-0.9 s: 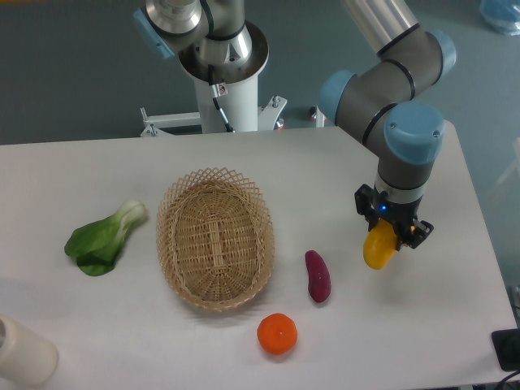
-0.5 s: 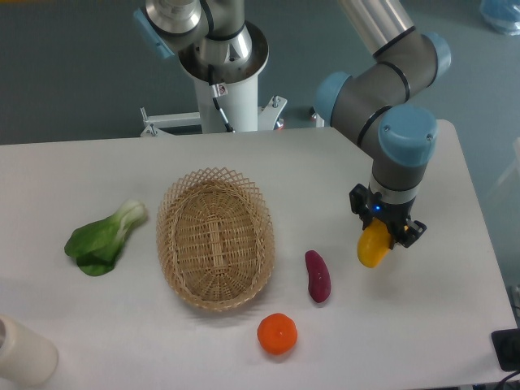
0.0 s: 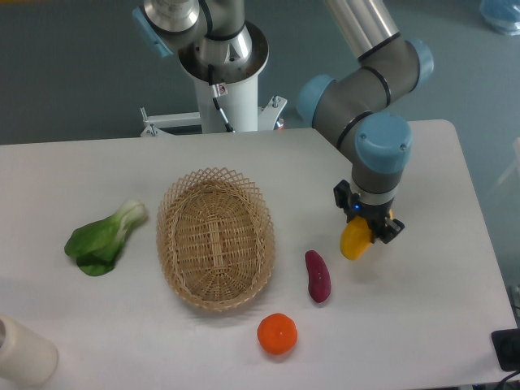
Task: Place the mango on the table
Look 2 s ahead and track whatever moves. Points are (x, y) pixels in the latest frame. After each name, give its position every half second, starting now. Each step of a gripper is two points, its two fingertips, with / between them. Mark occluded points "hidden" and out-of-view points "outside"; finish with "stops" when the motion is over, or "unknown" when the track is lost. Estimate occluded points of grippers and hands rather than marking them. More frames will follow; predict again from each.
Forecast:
yellow mango: (366, 233) (339, 214) (324, 205) stops
gripper: (366, 235)/(355, 226) (335, 210)/(326, 199) (322, 207)/(310, 192) (336, 215)/(310, 185) (378, 231)/(348, 201)

